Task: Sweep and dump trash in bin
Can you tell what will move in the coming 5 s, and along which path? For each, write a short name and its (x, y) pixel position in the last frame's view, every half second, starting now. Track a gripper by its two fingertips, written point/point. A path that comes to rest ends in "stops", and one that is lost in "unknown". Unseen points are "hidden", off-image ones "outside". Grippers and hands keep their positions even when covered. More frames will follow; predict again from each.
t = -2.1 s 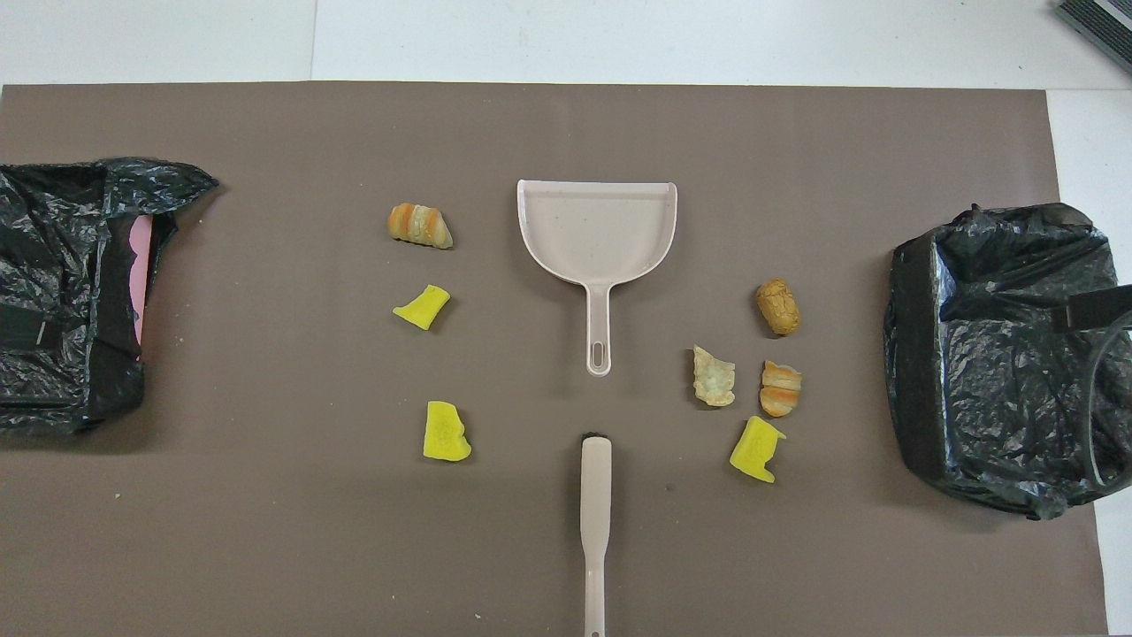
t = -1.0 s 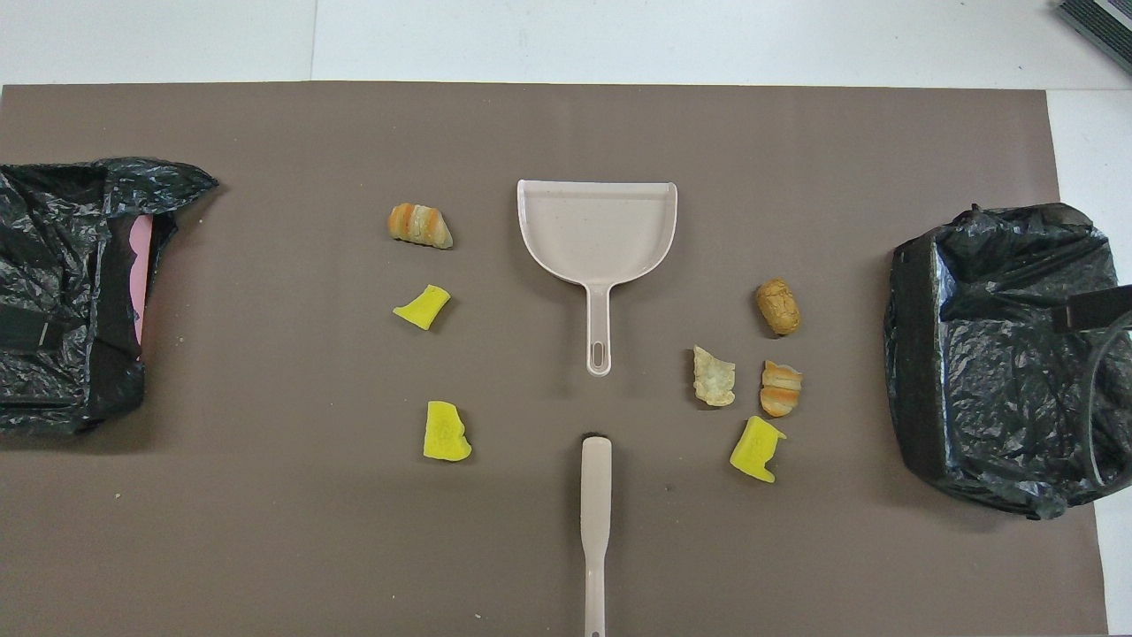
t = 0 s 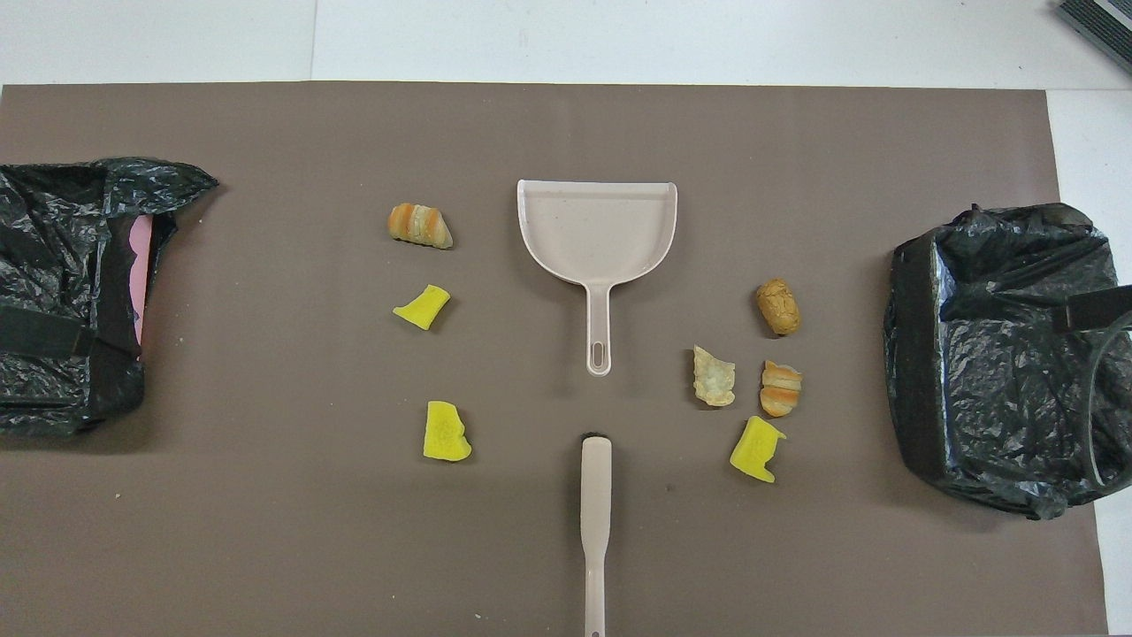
beige hand brush: (596, 536) (596, 536) (596, 536) (596, 536) (596, 536) (596, 536) (596, 536) (596, 536) (594, 536) (575, 527) (512, 483)
robot's left gripper: (75, 340)/outside (162, 361)/(56, 330) (359, 425)/(258, 398) (530, 514)/(441, 495) (590, 569)/(510, 555) (627, 582)/(556, 573) (623, 609)/(555, 598) (622, 613)/(558, 605) (608, 607)/(570, 603) (590, 599)/(571, 597) (528, 560)/(508, 561)
robot's right gripper: outside/(1061, 317) outside/(1061, 317) outside/(1062, 317) outside/(1062, 317) outside/(1063, 318) outside/(1062, 318) outside/(1062, 318) outside/(1063, 318) outside/(1063, 318) outside/(1062, 318) (1117, 301)/(1015, 306)

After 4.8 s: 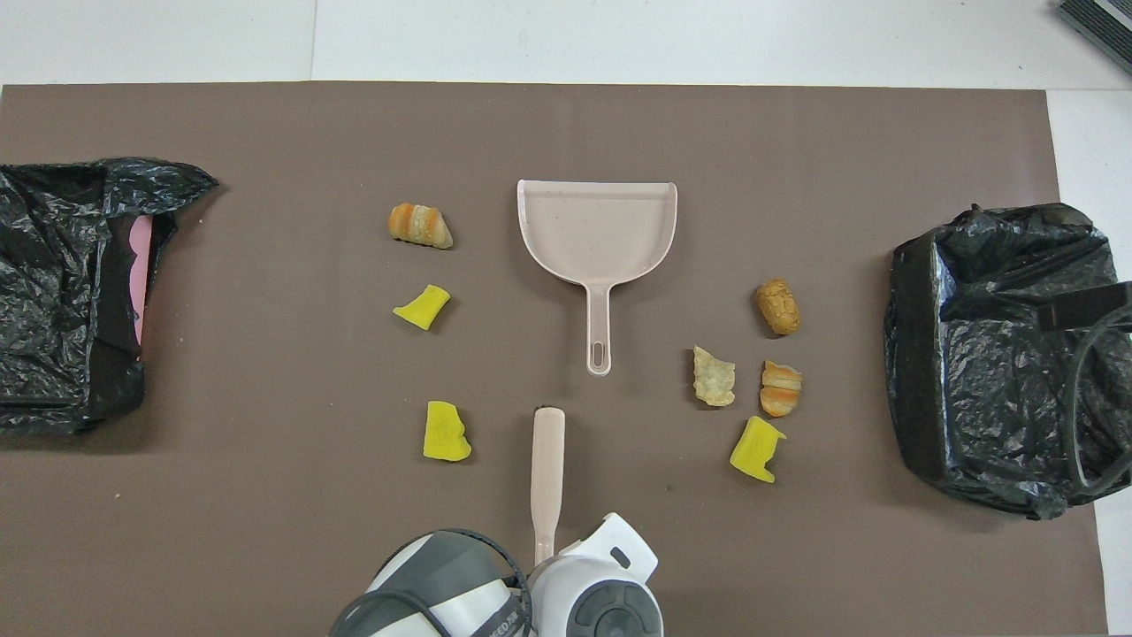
beige dustpan: (598, 248) (598, 248) (598, 248) (598, 248) (598, 248) (598, 248) (584, 248) (580, 245) (599, 297) (612, 362) (604, 394)
beige hand brush: (547, 513) (453, 431) (388, 323) (344, 235) (348, 214) (362, 210) (364, 248) (370, 307) (388, 341) (373, 353) (360, 377)
striped bread piece: (419, 225) (419, 225) (419, 225) (419, 225) (421, 233) (424, 243) (420, 282) (426, 333) (445, 360) (454, 369) (453, 370)
small yellow sponge scrap: (421, 308) (421, 308) (421, 308) (421, 308) (421, 308) (421, 308) (419, 323) (423, 362) (442, 394) (451, 403) (449, 403)
yellow sponge scrap: (446, 432) hidden (446, 432) (446, 432) (446, 432) (446, 432) (446, 432) (446, 432) (452, 447) (456, 457) (456, 457)
robot's left gripper: (556, 582)/(536, 582) (472, 495)/(452, 496) (382, 374)/(362, 371) (317, 290)/(301, 278) (289, 232)/(276, 217) (310, 212)/(307, 194) (308, 240)/(308, 222) (309, 316)/(308, 298) (340, 381)/(334, 364) (323, 389)/(312, 373) (322, 455)/(304, 447)
robot's right gripper: outside/(1046, 314) (982, 284)/(887, 287) (788, 268)/(708, 262) (664, 286)/(593, 285) (632, 314)/(568, 317) (616, 326)/(583, 328) (608, 331)/(586, 332) (646, 315)/(627, 326) (704, 335)/(695, 357) (732, 358)/(730, 381) (710, 390)/(710, 413)

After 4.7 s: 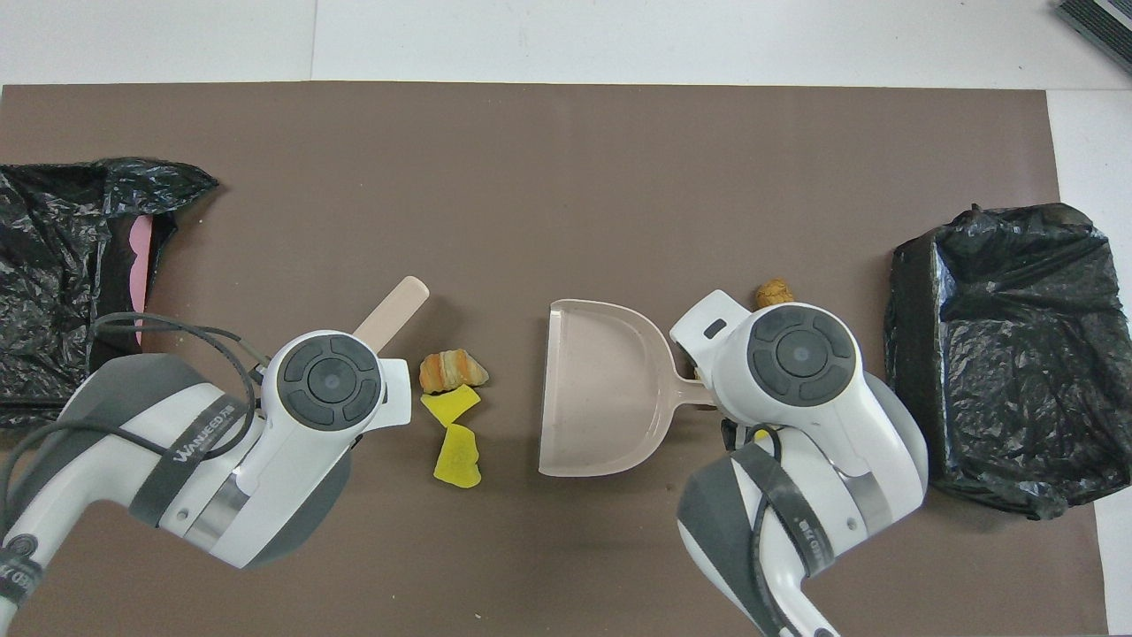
beige dustpan: (614, 389) (595, 398) (578, 403) (573, 398) (573, 398) (573, 398) (573, 398) (573, 398) (592, 384) (651, 349) (837, 300)
beige hand brush: (350, 356) (369, 398) (406, 439) (484, 459) (508, 437) (465, 480) (464, 507) (493, 503) (500, 517) (507, 560) (536, 582)
striped bread piece: (453, 370) (453, 370) (482, 372) (573, 377) (575, 377) (575, 377) (575, 377) (575, 377) (596, 364) (662, 330) (845, 283)
small yellow sponge scrap: (449, 403) (449, 403) (478, 412) (567, 440) (571, 442) (571, 442) (571, 442) (573, 441) (594, 427) (654, 398) (825, 359)
yellow sponge scrap: (456, 457) (456, 457) (456, 457) hidden hidden hidden (510, 432) (524, 433) (550, 419) (605, 386) (770, 339)
robot's left gripper: (310, 414)/(295, 401) (343, 474)/(323, 470) (405, 492)/(386, 489) (488, 528)/(470, 524) (524, 494)/(505, 493) (468, 547)/(447, 549) (476, 575)/(456, 578) (530, 558)/(510, 561) (504, 586)/(483, 589) outside outside
robot's right gripper: (726, 377)/(726, 400) (696, 398)/(695, 421) (682, 398)/(681, 421) (675, 394)/(673, 416) (675, 394)/(673, 416) (675, 394)/(673, 416) (675, 394)/(673, 416) (675, 394)/(673, 416) (685, 388)/(683, 410) (765, 362)/(760, 386) (976, 340)/(966, 367)

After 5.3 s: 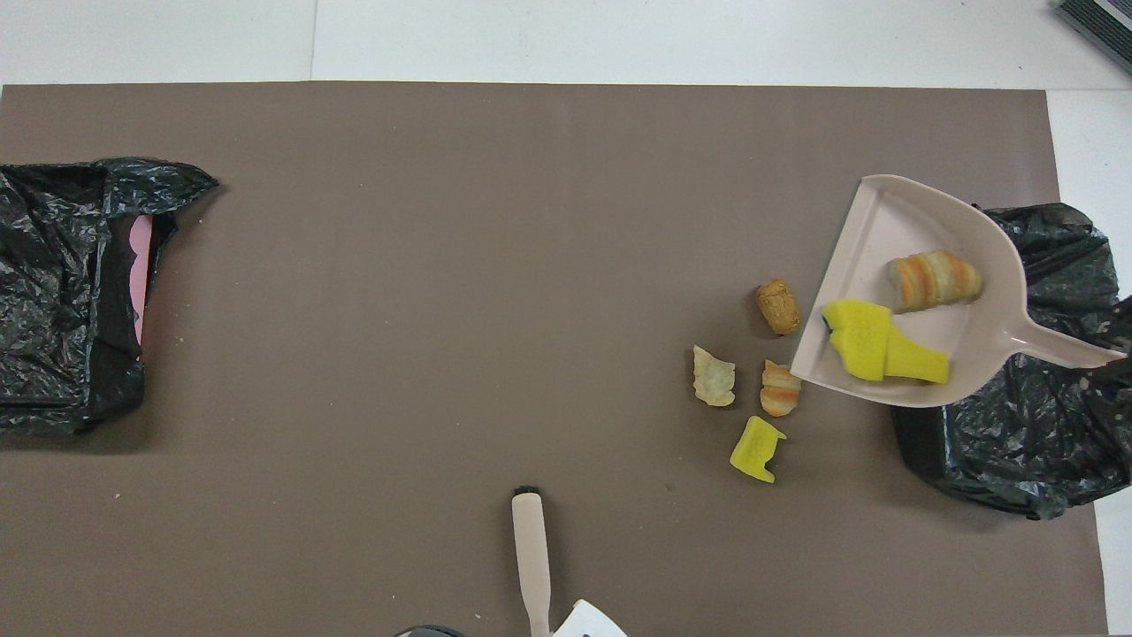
beige dustpan: (930, 297) (1076, 350) (1122, 369) (1114, 374) (1111, 375) (1121, 373) (1107, 364) (1027, 348) (891, 274) (770, 254) (626, 238)
striped bread piece: (934, 280) (1077, 327) (1120, 343) (1060, 353) (978, 369) (960, 377) (960, 377) (960, 377) (960, 377) hidden (960, 377)
small yellow sponge scrap: (916, 359) (1072, 406) (1116, 417) (1079, 413) (1049, 410) (1036, 408) (1036, 402) hidden (1042, 400) hidden (1042, 400)
yellow sponge scrap: (858, 336) (1008, 388) (1058, 404) (1015, 414) (992, 427) (990, 428) (990, 428) (990, 428) (990, 428) hidden (990, 428)
robot's left gripper: outside outside (537, 505)/(455, 510) (399, 398)/(303, 398) (232, 370)/(124, 365) (157, 339)/(49, 328) (97, 335)/outside (90, 330)/outside (89, 328)/outside (88, 334)/outside (79, 335)/outside
robot's right gripper: (1084, 340)/(1074, 368) outside outside outside outside outside outside outside (1050, 348)/(1026, 374) (856, 365)/(828, 380) (659, 353)/(633, 358)

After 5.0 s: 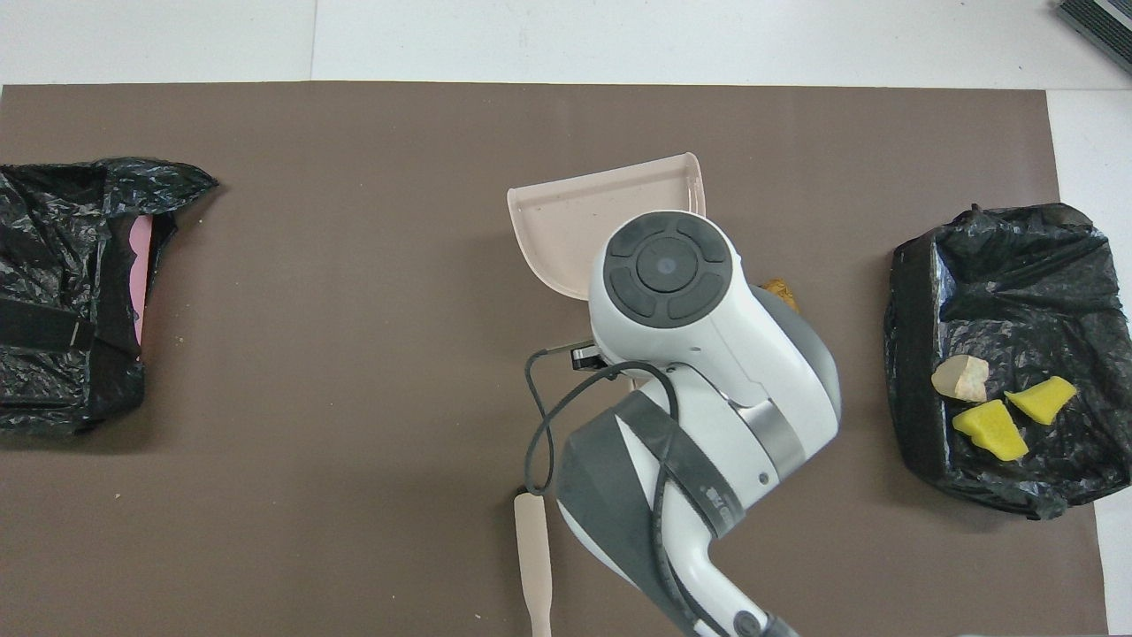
beige dustpan: (615, 237) (531, 239) (526, 240) (527, 248) stops
robot's left gripper: (79, 335)/outside (86, 336)/outside (78, 336)/outside (98, 339)/outside (127, 308)/(14, 287) (320, 267)/(229, 247) (505, 284)/(431, 277) (562, 317)/(495, 311) (561, 342)/(496, 337) (565, 333)/(503, 329) (561, 335)/(508, 332)
robot's right gripper: (648, 352)/(622, 356) (534, 340)/(510, 340) (535, 332)/(513, 332) (549, 329)/(502, 334) (572, 365)/(498, 379) (609, 490)/(530, 515) (606, 578)/(532, 604) (576, 614)/outside outside outside outside

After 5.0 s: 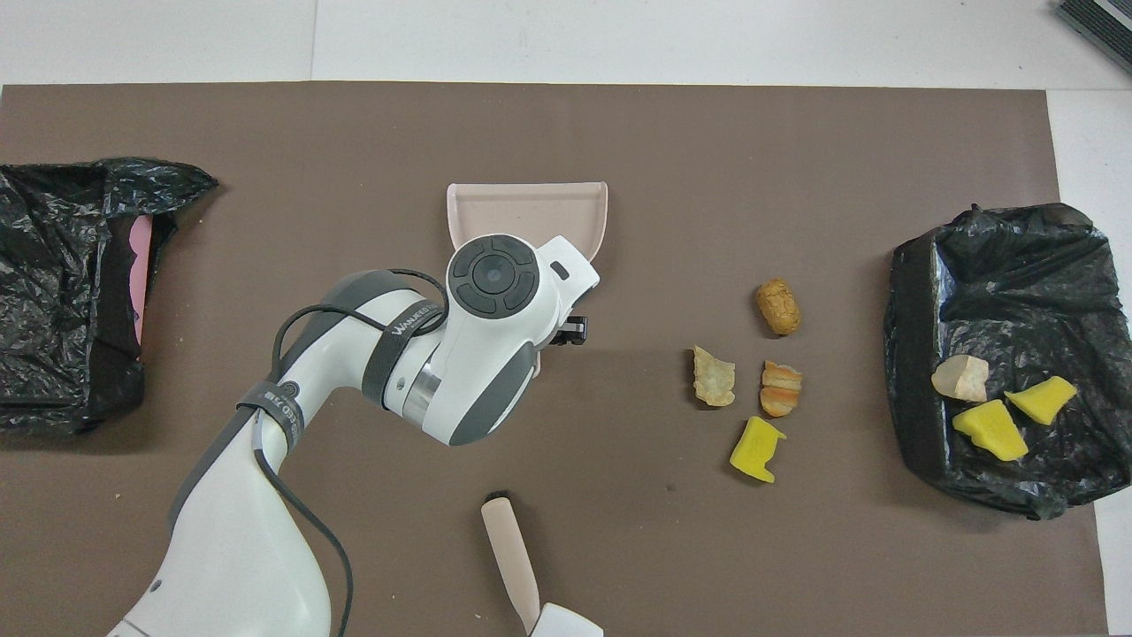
beige dustpan: (527, 250) (529, 249) (540, 248) (541, 289) (558, 318) (573, 371) (578, 384) (578, 386) (581, 396) (588, 415) (594, 430)
beige hand brush: (524, 586) (530, 579) (595, 544) (737, 445) (816, 386) (825, 357) (749, 378) (660, 414) (732, 418) (817, 436) (761, 464)
brown potato-like nugget: (776, 306) (776, 306) (776, 306) (776, 306) (776, 306) (772, 306) (697, 330) (595, 364) (592, 379) (599, 397) (607, 411)
pale bread scrap: (713, 377) (713, 377) (713, 377) (713, 377) (713, 377) (713, 377) (699, 385) (621, 428) (616, 439) (620, 449) (627, 468)
small striped bread piece: (780, 387) (780, 387) (780, 387) (780, 387) (780, 387) (780, 387) hidden hidden hidden (753, 393) (708, 398)
notched yellow sponge scrap: (757, 449) (757, 449) (757, 449) (757, 449) (757, 449) (757, 449) (757, 449) hidden hidden (744, 452) (709, 459)
robot's left gripper: (560, 335)/(509, 333) (546, 334)/(523, 333) (536, 342)/(512, 338) (501, 382)/(480, 370) (480, 392)/(464, 373) (485, 431)/(475, 409) (487, 442)/(477, 419) (486, 443)/(477, 421) (485, 445)/(479, 422) (484, 458)/(481, 434) (487, 462)/(485, 438)
robot's right gripper: outside (578, 630)/outside (660, 587)/(638, 591) (764, 489)/(743, 491) (856, 403)/(835, 407) (854, 383)/(835, 389) (734, 426)/(717, 432) (671, 467)/(654, 472) (812, 454)/(790, 456) (865, 498)/(844, 501) (806, 521)/(787, 525)

